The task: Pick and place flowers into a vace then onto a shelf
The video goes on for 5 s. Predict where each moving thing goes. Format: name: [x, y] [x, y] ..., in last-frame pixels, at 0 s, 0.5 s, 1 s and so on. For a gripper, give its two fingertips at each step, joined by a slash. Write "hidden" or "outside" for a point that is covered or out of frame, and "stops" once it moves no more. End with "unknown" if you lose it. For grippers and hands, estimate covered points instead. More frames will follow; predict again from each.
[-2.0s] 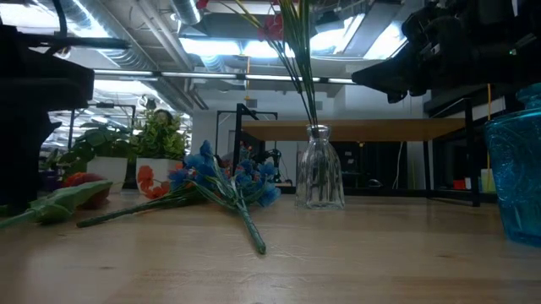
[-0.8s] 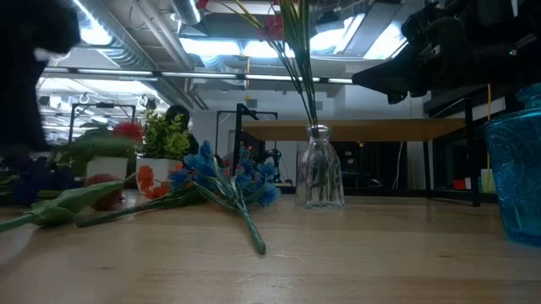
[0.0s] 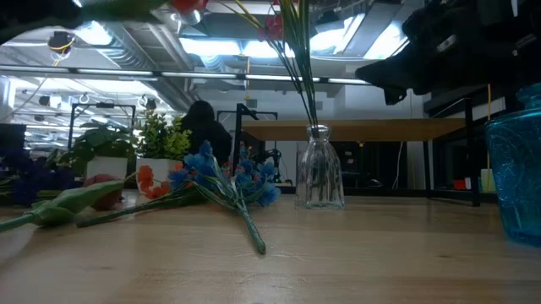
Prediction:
red flower with long green stem: [114, 11] [72, 24] [179, 54] [256, 48] [275, 53] [276, 52] [276, 49] [308, 30] [353, 23] [361, 32] [357, 34]
robot's left gripper: [77, 23]/[77, 23] outside outside outside outside outside outside outside [239, 9]/outside [202, 71]/[201, 71] [193, 71]/[193, 71]
robot's right gripper: [357, 73]/[356, 74] [373, 39]/[372, 40] outside/[394, 3] outside outside outside outside outside outside outside outside

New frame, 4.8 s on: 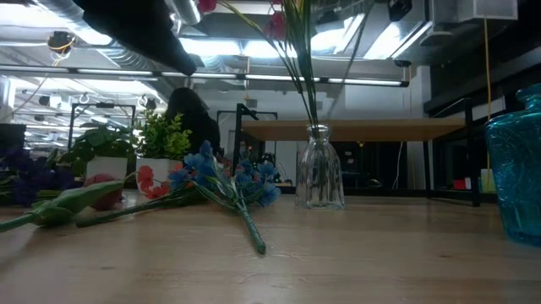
red flower with long green stem: [360, 34] [353, 35] [343, 44] [333, 61] [330, 73] [334, 73] [343, 70] [352, 69] stops
robot's left gripper: [192, 72]/[192, 72] [194, 71]/[194, 71] [195, 70]/[195, 70] [195, 71]/[195, 71] [195, 71]/[195, 71] [195, 71]/[195, 71] [194, 71]/[194, 71] [191, 71]/[191, 71] [175, 73]/[174, 73] [174, 79]/[173, 79] [186, 86]/[188, 82]
robot's right gripper: outside outside [333, 27]/[332, 28] [323, 51]/[322, 53] [321, 46]/[318, 55] [339, 38]/[332, 52] [356, 42]/[348, 56] [369, 65]/[362, 78] [388, 65]/[381, 77] [406, 24]/[388, 43] [411, 19]/[387, 39]

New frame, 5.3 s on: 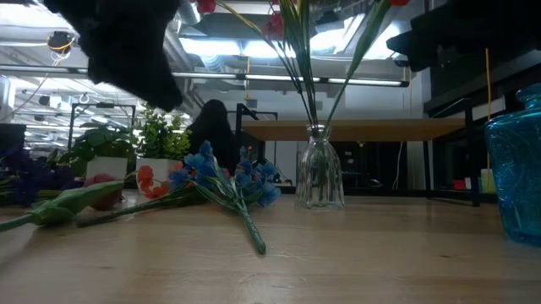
orange flower bunch: [156, 193] [156, 193] [156, 195] [156, 184] [156, 170] [156, 157] [153, 125] [151, 93] [154, 70] [166, 35] [178, 11]
pink rose with large leaves: [59, 204] [59, 204] [59, 204] [54, 190] [48, 174] [41, 158] [29, 119] [19, 89] [21, 89] [41, 113] [73, 97]
blue flower bunch: [230, 189] [230, 189] [231, 189] [231, 187] [231, 184] [231, 182] [213, 183] [197, 183] [194, 177] [195, 167] [214, 186]
robot's left gripper: [170, 111]/[178, 106] [167, 156]/[179, 156] [158, 197]/[172, 201] [155, 210]/[168, 213] [154, 199]/[154, 199] [141, 165]/[141, 165] [141, 120]/[142, 120] [112, 90]/[113, 91] [127, 70]/[128, 70] [148, 44]/[148, 45] [167, 14]/[167, 14]
robot's right gripper: [412, 24]/[388, 44] [411, 30]/[387, 49] [411, 34]/[387, 52] [411, 35]/[388, 53] [416, 51]/[392, 67] [414, 44]/[390, 60] stops

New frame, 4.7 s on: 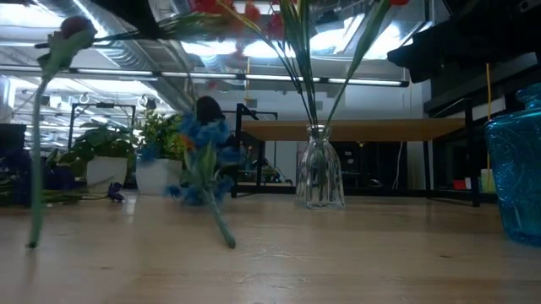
orange flower bunch: [172, 26] [182, 3] hidden hidden hidden hidden hidden hidden hidden hidden hidden
pink rose with large leaves: [46, 108] [86, 91] [91, 90] [96, 89] [89, 109] [66, 160] [46, 200] stops
blue flower bunch: [200, 169] [221, 194] stops
robot's left gripper: [155, 36]/[155, 36] [169, 7]/[169, 7] outside outside outside outside outside outside outside outside outside
robot's right gripper: [413, 40]/[390, 57] [413, 40]/[390, 57] [413, 40]/[390, 57] [413, 37]/[389, 54] [411, 29]/[388, 47] [411, 26]/[387, 44] outside/[388, 22] outside outside outside outside

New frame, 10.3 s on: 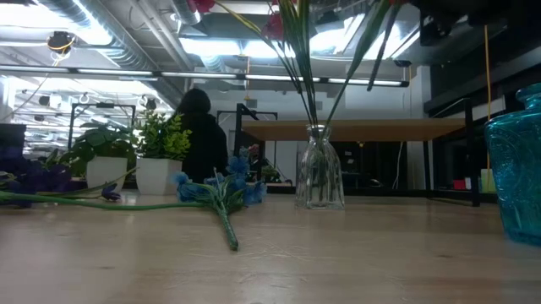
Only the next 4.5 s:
orange flower bunch: [392, 17] [380, 24] [368, 30] [361, 40] [357, 50] [357, 56] [358, 61] [358, 67] [352, 73] [347, 78]
pink flower bunch with grassy leaves: [292, 59] [291, 60] [289, 61] [288, 61] [294, 61] [297, 61] [299, 60] [301, 60] [306, 61] [310, 63]
robot's right gripper: outside [380, 7]/[380, 7] [362, 27]/[362, 27] [349, 51]/[348, 51] [341, 75]/[341, 75] [341, 81]/[340, 82] [346, 93]/[339, 99] [335, 116]/[328, 121] [338, 111]/[334, 115] [357, 99]/[351, 102]

